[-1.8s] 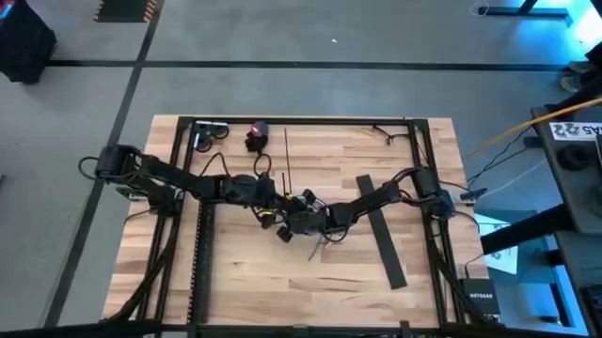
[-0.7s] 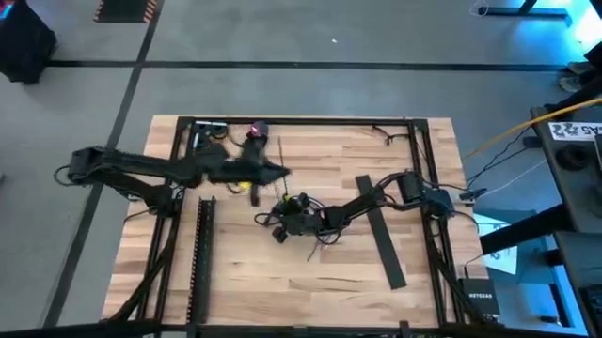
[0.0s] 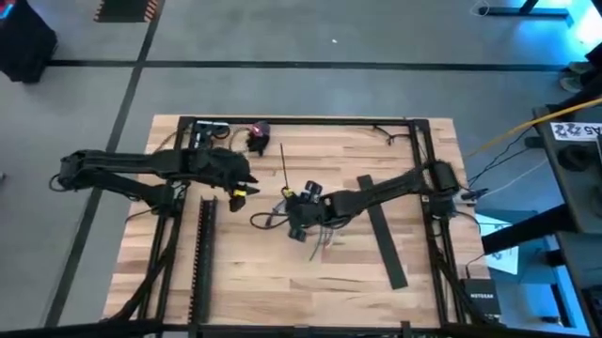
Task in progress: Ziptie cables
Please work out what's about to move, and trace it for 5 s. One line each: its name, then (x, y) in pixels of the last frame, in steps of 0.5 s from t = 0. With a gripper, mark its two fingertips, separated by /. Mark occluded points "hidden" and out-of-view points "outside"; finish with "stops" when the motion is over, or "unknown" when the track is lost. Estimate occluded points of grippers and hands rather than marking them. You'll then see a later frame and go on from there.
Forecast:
black slotted cable duct: (201, 260) (201, 260) (201, 260) (201, 260) (201, 260) (201, 260) (201, 260) (201, 260) (203, 260) (212, 258) (228, 256)
left gripper: (259, 181)/(260, 191) (257, 191)/(260, 200) (264, 195)/(267, 205) (272, 199)/(274, 209) (277, 204)/(279, 214) (273, 209)/(275, 216) (254, 210)/(255, 219) (231, 222)/(226, 227) (216, 232)/(206, 233) (233, 236)/(224, 232) (248, 251)/(242, 242)
right gripper: (287, 201)/(296, 194) (318, 192)/(323, 182) (327, 191)/(330, 181) (336, 190)/(338, 180) (343, 189)/(344, 179) (337, 190)/(338, 180) (315, 195)/(319, 189) (300, 199)/(302, 190) (288, 203)/(289, 192) (292, 203)/(293, 192) (298, 205)/(299, 194)

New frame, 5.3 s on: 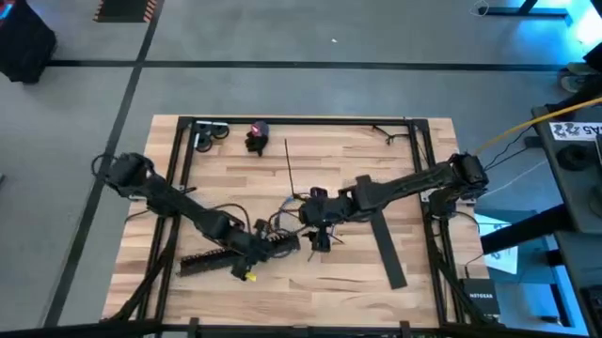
multicolored cable bundle: (310, 217) (309, 217) (311, 219) (313, 221) (314, 223) (301, 224) (287, 224) (280, 224) (280, 221) (277, 221) (267, 229)
black zip tie: (289, 170) (289, 170) (299, 174) (310, 177) (321, 181) (308, 194) (296, 207) (290, 221) (297, 237) (293, 223) (269, 195)
black zip tie: (309, 225) (309, 225) (302, 232) (294, 239) (287, 246) (272, 255) (258, 263) (253, 269) (261, 269) (254, 269) (233, 272)
left gripper: (261, 257)/(257, 246) (258, 259)/(258, 246) (266, 241)/(265, 234) (273, 223)/(273, 222) (281, 205)/(280, 209) (265, 211)/(264, 216) (248, 217)/(248, 222) (239, 221)/(239, 225) (241, 221)/(241, 226) (234, 220)/(234, 226) (220, 223)/(220, 229)
right gripper: (300, 212)/(301, 200) (305, 207)/(306, 195) (309, 207)/(310, 198) (312, 207)/(314, 200) (316, 207)/(318, 203) (314, 213)/(315, 208) (311, 218)/(313, 214) (306, 222)/(309, 217) (300, 220)/(303, 215) (300, 220)/(302, 215) (298, 232)/(299, 228)

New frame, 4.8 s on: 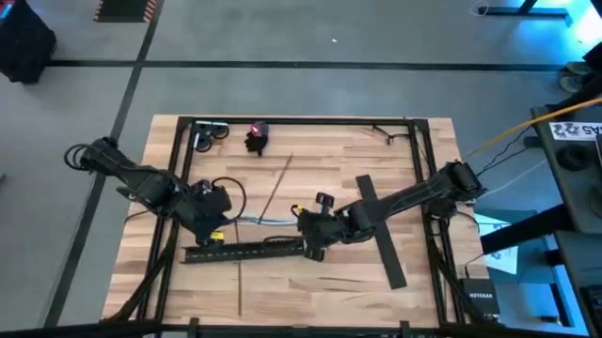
multicolored cable bundle: (272, 223) (262, 238) (259, 248) (256, 251) (256, 252) (257, 255) (271, 261) (282, 260) (288, 259) stops
black slotted cable duct: (244, 251) (245, 251) (245, 252) (245, 252) (245, 254) (248, 254) (259, 259) (268, 259) (272, 258) stops
black zip tie: (275, 189) (259, 203) (243, 208) (237, 212) (233, 235) (233, 248) (245, 256) (255, 258) (260, 258) stops
black zip tie: (239, 268) (224, 277) (213, 280) (210, 279) (207, 279) (209, 266) (224, 261) (235, 259) (240, 257) stops
left gripper: (223, 219)/(223, 224) (215, 232)/(215, 237) (209, 246)/(209, 252) (208, 249)/(208, 254) (206, 250)/(206, 256) (206, 251)/(206, 256) (219, 255)/(219, 261) (228, 254)/(228, 260) (232, 252)/(232, 259) (231, 244)/(228, 253) (239, 236)/(233, 246)
right gripper: (302, 225)/(303, 221) (292, 241)/(292, 237) (282, 249)/(282, 245) (278, 252)/(278, 247) (278, 253)/(278, 248) (275, 254)/(274, 250) (282, 259)/(281, 254) (279, 259)/(278, 254) (277, 258)/(276, 253) (286, 250)/(285, 244) (318, 230)/(317, 223)

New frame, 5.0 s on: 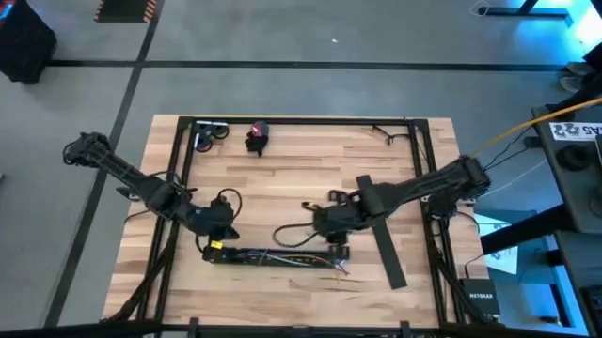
left gripper: (239, 236)/(233, 246) (246, 215)/(248, 224) (247, 209)/(250, 220) stops
right gripper: (318, 230)/(317, 223) (362, 207)/(366, 190) (360, 195)/(376, 191) (359, 195)/(375, 190) (358, 195)/(373, 190) (357, 194)/(372, 190) (353, 198)/(367, 193) (352, 200)/(365, 194) (351, 200)/(364, 194) (349, 201)/(363, 194) (341, 202)/(353, 194)

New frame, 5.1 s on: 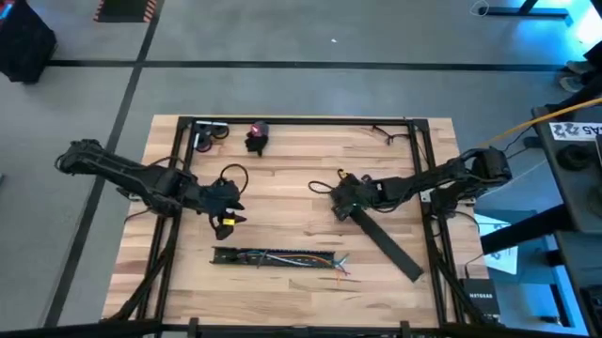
multicolored cable bundle: (290, 259) (290, 259) (290, 263) (289, 263) (284, 264) (277, 265) (271, 267) stops
black slotted cable duct: (273, 257) (273, 257) (273, 260) (273, 260) (268, 261) (260, 264) (253, 266) stops
flat black duct cover: (377, 235) (357, 234) (345, 244) (345, 244) (345, 244) (345, 244) (346, 243) (349, 239) (352, 236) (345, 229) (341, 215)
black zip tie: (262, 258) (262, 258) (261, 260) (261, 261) (255, 263) (245, 267) (237, 269) stops
black zip tie: (242, 256) (242, 256) (242, 257) (242, 257) (237, 259) (230, 262) (224, 265) stops
left gripper: (245, 208)/(247, 220) (270, 197)/(271, 210) (298, 232)/(294, 249) (298, 249)/(293, 264) (291, 257)/(286, 270) (280, 259)/(276, 271) (270, 258)/(266, 270) (263, 248)/(259, 261) (257, 238)/(253, 252) (273, 218)/(270, 227) (284, 200)/(282, 207)
right gripper: (340, 203)/(351, 194) (323, 206)/(333, 194) (330, 229)/(335, 215) (342, 245)/(346, 230) (344, 251)/(347, 236) (338, 250)/(341, 235) (333, 249)/(336, 234) (335, 245)/(337, 231) (336, 240)/(338, 227) (338, 233)/(341, 221) (337, 220)/(339, 208)

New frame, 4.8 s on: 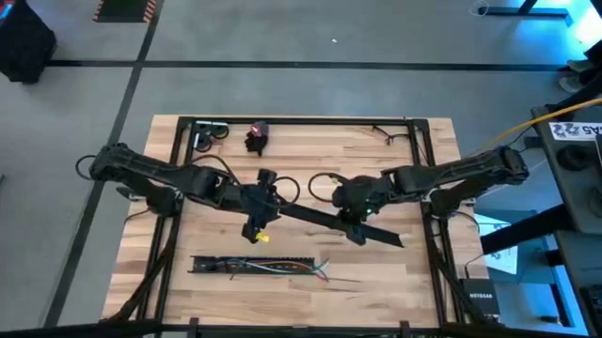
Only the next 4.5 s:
flat black duct cover: (341, 224) (340, 202) (339, 179) (339, 165) (340, 166) (339, 166) (339, 170) (343, 200) (360, 232) (372, 247)
left gripper: (283, 206)/(280, 212) (286, 191)/(284, 198) (289, 177)/(288, 184) (291, 168)/(290, 176) (292, 167)/(291, 176) (292, 167)/(291, 176) (287, 166)/(287, 178) (270, 179)/(272, 192) (284, 229)/(281, 243) (296, 254)/(291, 267)
right gripper: (340, 229)/(343, 218) (332, 206)/(333, 193) (324, 184)/(323, 169) (317, 172)/(314, 155) (313, 175)/(308, 158) (312, 175)/(307, 159) (310, 179)/(307, 164) (310, 205)/(310, 191) (324, 238)/(324, 224) (332, 253)/(332, 239)

